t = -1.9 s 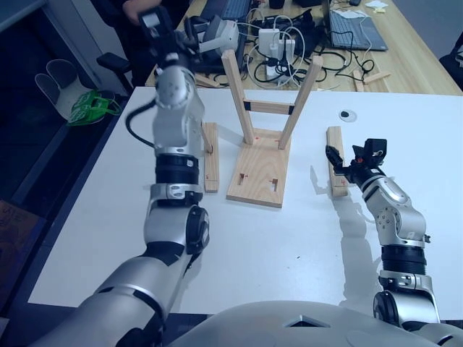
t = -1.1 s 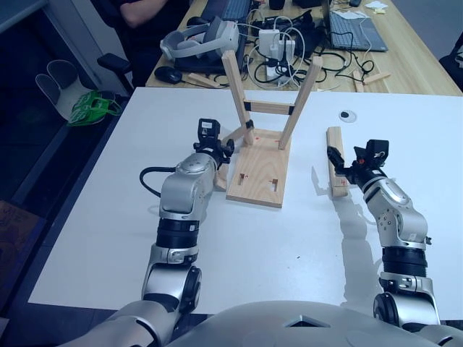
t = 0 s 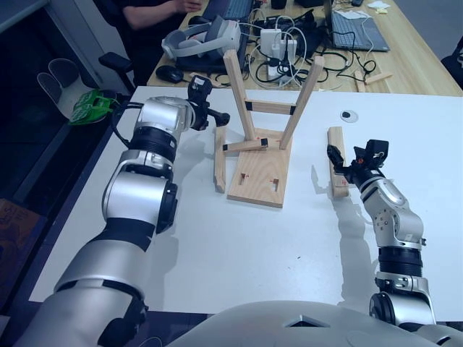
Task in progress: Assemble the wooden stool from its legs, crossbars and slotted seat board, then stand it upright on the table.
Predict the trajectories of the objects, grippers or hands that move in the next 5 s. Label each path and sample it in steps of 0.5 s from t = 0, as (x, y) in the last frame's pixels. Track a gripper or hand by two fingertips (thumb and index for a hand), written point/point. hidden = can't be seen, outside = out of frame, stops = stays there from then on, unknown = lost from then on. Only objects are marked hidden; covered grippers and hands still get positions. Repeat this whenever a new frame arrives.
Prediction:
wooden leg with attached crossbar: (226, 153) (226, 153) (226, 153) (223, 153) (216, 156) (215, 158) (216, 160) (216, 161) (210, 148) (196, 110) (186, 84)
left gripper: (210, 124)/(221, 130) (213, 136)/(224, 140) (213, 140)/(224, 144) (213, 143)/(222, 148) (210, 142)/(218, 149) (210, 143)/(218, 151) (214, 144)/(222, 151) (215, 144)/(223, 151) (205, 127)/(213, 135) (181, 86)/(191, 92) (164, 58)/(174, 62)
right gripper: (328, 145)/(354, 147) (326, 143)/(352, 145) (327, 143)/(353, 145) (327, 141)/(353, 143) (327, 139)/(354, 142) (327, 140)/(353, 142) (326, 139)/(352, 142) (325, 139)/(352, 142) (327, 140)/(354, 142) (334, 141)/(361, 144) (338, 144)/(363, 146)
hand on the left: (195, 0)/(202, 4) (133, 1)/(127, 22) (95, 34)/(81, 39) (68, 44)/(59, 48) (94, 37)/(91, 46) (137, 13)/(130, 23) outside (120, 22)/(115, 32) (74, 46)/(73, 58) outside outside

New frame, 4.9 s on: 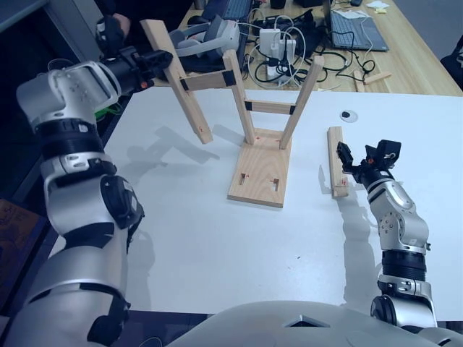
wooden stool seat with two legs and crossbar: (265, 137) (265, 137) (264, 137) (264, 137) (263, 138) (261, 138) (260, 138) (267, 144) (277, 148) (275, 141) (275, 125)
wooden leg with attached crossbar: (184, 80) (194, 100) (204, 119) (212, 135) (217, 134) (223, 133) (222, 139) (225, 147) (233, 151) (234, 144) (242, 127)
left gripper: (162, 53)/(173, 57) (170, 78)/(181, 79) (179, 103)/(189, 102) (186, 122)/(197, 119) (193, 119)/(204, 115) (199, 116)/(212, 112) (199, 124)/(213, 121) (201, 136)/(216, 135) (209, 140)/(225, 139) (210, 133)/(225, 131) (221, 117)/(235, 114)
right gripper: (339, 142)/(366, 145) (332, 151)/(351, 149) (324, 161)/(336, 154) (317, 169)/(323, 157) (317, 169)/(322, 156) (316, 168)/(320, 155) (317, 169)/(321, 155) (318, 169)/(321, 155) (319, 168)/(322, 155) (319, 168)/(321, 154) (317, 166)/(319, 152)
hand on the left: outside outside outside (119, 67)/(120, 76) (123, 40)/(121, 49) (128, 14)/(121, 21) (181, 2)/(185, 8) (197, 0)/(204, 5) stops

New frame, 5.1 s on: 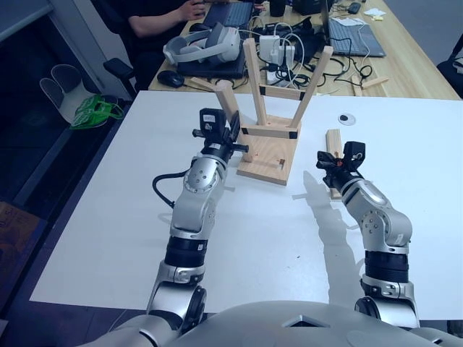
wooden stool seat with two legs and crossbar: (276, 121) (267, 122) (258, 123) (249, 124) (252, 121) (256, 117) (258, 117) (258, 118) (259, 124) stops
wooden leg with attached crossbar: (244, 123) (232, 125) (219, 128) (207, 130) (213, 126) (219, 121) (225, 123) (230, 128) (241, 139) (247, 144) (247, 144)
left gripper: (224, 114)/(238, 111) (209, 115)/(226, 113) (194, 117)/(215, 116) (179, 119)/(203, 119) (153, 70)/(184, 70) (126, 20)/(165, 20) (147, 30)/(183, 31) (199, 80)/(226, 82) (200, 93)/(226, 94) (151, 80)/(179, 78) (124, 73)/(154, 69)
right gripper: (317, 166)/(318, 152) (318, 164)/(319, 150) (320, 162)/(320, 149) (321, 160)/(321, 147) (321, 160)/(321, 148) (321, 160)/(320, 149) (319, 159)/(318, 148) (318, 156)/(316, 145) (331, 155)/(341, 153) (347, 163)/(364, 167) (348, 176)/(364, 179)

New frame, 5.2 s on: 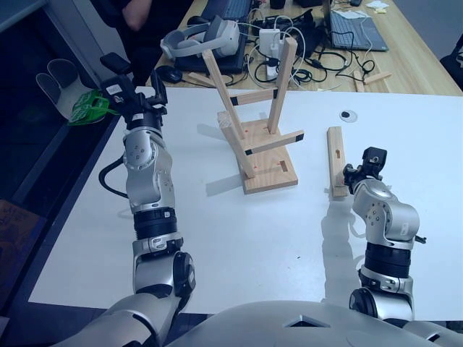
wooden leg marked 4: (337, 161) (337, 161) (338, 162) (339, 163) (339, 165) (339, 167) (338, 170) (341, 170) (347, 161) (356, 131) (360, 75)
left gripper: (124, 74)/(154, 69) (98, 51)/(127, 41) (83, 43)/(110, 29) (84, 44)/(112, 30) (88, 45)/(117, 32) (93, 46)/(122, 33) (107, 50)/(137, 38) (105, 48)/(135, 37) (98, 44)/(128, 32) (94, 34)/(126, 24) (102, 0)/(141, 0)
right gripper: (345, 181)/(362, 184) (333, 184)/(353, 185) (332, 185)/(349, 185) (333, 185)/(348, 185) (333, 187)/(348, 187) (332, 189)/(347, 189) (329, 187)/(347, 187) (332, 179)/(349, 179) (340, 169)/(355, 169) (347, 140)/(365, 140) (348, 95)/(371, 92)

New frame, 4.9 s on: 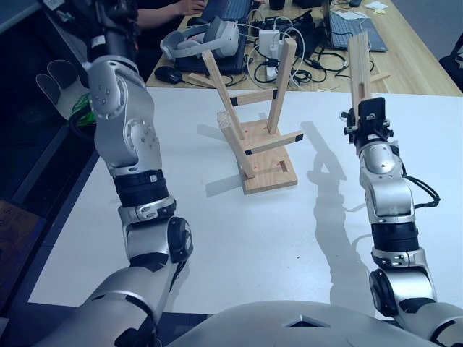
wooden leg marked 4: (362, 87) (354, 29) (324, 25) (288, 30) (276, 39) (274, 40) (272, 40) (245, 35) (258, 41) (298, 61) (316, 95)
left gripper: (83, 0)/(123, 0) (177, 0)/(213, 0) (245, 0)/(279, 0) (263, 22)/(300, 25) (266, 30)/(297, 30) (262, 28)/(292, 26) (258, 26)/(288, 21) (226, 14)/(253, 8) (247, 32)/(273, 30) (300, 72)/(321, 84) (298, 117)/(318, 137)
right gripper: (351, 108)/(372, 106) (338, 43)/(370, 39) (307, 29)/(340, 22) (273, 49)/(304, 25) (265, 60)/(295, 33) (265, 63)/(295, 36) (265, 65)/(295, 39) (279, 115)/(306, 87) (295, 78)/(329, 65) (315, 42)/(333, 16) (292, 74)/(298, 48)

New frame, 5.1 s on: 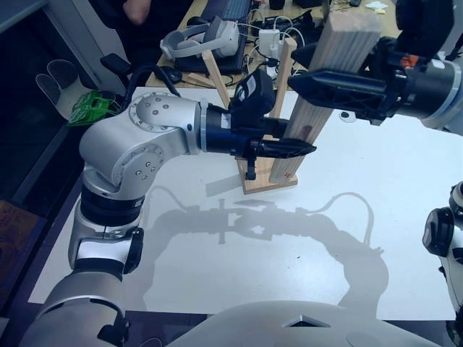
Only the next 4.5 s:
wooden leg with attached crossbar: (247, 144) (247, 144) (247, 144) (249, 146) (252, 149) (255, 152) (255, 152) (265, 152) stops
wooden leg marked 4: (319, 101) (316, 116) (315, 120) (324, 118) (336, 115) (347, 113) (329, 134) (326, 131) (317, 129) (313, 129)
left gripper: (298, 126)/(317, 148) (296, 140)/(313, 163) (293, 142)/(309, 165) (273, 125)/(292, 143) (250, 105)/(271, 116) (226, 84)/(250, 88) (214, 48)/(236, 45) (215, 48)/(236, 45) (218, 50)/(239, 46) (219, 51)/(241, 47)
right gripper: (287, 81)/(292, 54) (288, 91)/(291, 74) (291, 92)/(293, 76) (312, 88)/(317, 77) (339, 83)/(346, 77) (365, 79)/(376, 78) (337, 103)/(348, 102) (327, 102)/(339, 100) (315, 100)/(327, 97) (308, 99)/(320, 97)
hand on the left: outside outside outside outside outside outside outside (187, 0)/(194, 0) (196, 14)/(204, 13) (201, 18)/(209, 16)

